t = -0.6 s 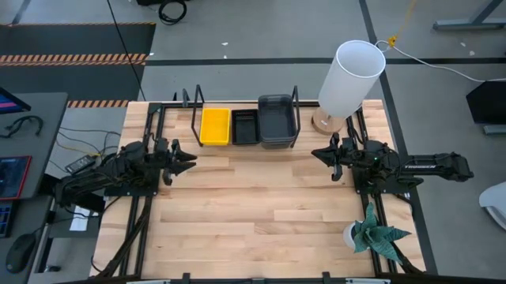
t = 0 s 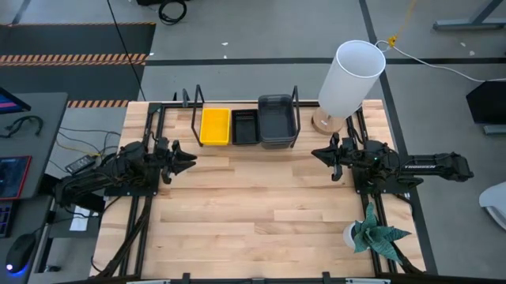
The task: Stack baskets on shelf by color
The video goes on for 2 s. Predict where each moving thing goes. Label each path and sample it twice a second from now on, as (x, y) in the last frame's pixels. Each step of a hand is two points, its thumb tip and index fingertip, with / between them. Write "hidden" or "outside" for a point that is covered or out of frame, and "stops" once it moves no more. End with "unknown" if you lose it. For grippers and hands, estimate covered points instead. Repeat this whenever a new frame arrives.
human hand: outside outside (0, 282)/(6, 272) (2, 259)/(20, 240) (2, 259)/(17, 241)

